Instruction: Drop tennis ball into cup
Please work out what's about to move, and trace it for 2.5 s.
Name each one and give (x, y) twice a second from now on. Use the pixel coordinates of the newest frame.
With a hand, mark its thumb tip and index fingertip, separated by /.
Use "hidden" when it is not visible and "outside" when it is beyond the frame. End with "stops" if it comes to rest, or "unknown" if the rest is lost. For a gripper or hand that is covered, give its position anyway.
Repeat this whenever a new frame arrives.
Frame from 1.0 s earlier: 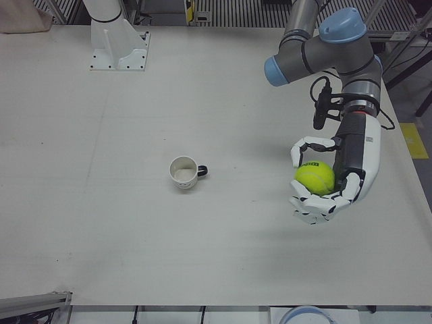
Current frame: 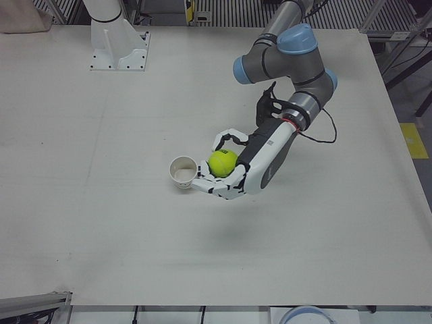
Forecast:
yellow tennis ball: (223, 164) (199, 160) (174, 156) hidden hidden (186, 175)
white five-fingered robot hand: (215, 149)/(193, 182) (192, 146)/(166, 177) (169, 143)/(138, 172) (166, 139)/(141, 173) (193, 146)/(180, 187) (244, 162)/(249, 210)

